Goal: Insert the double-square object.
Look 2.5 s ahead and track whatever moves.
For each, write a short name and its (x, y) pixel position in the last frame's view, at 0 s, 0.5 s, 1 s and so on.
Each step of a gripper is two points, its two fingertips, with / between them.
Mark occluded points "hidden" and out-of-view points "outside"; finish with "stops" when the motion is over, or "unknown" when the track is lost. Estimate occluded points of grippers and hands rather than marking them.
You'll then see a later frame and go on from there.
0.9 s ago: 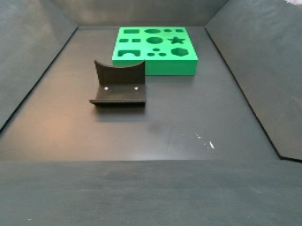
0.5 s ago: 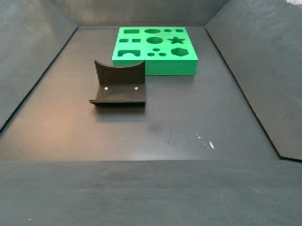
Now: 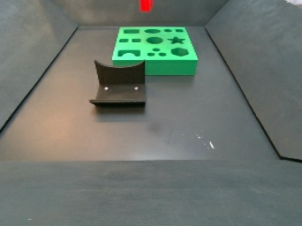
red double-square peg: (146, 4) (133, 12) (133, 16) (132, 20) (131, 22) (129, 22)
robot gripper: outside (142, 2)/(134, 0) (141, 9)/(134, 7) (140, 16)/(135, 14) (139, 21)/(135, 18) (136, 22)/(134, 18)

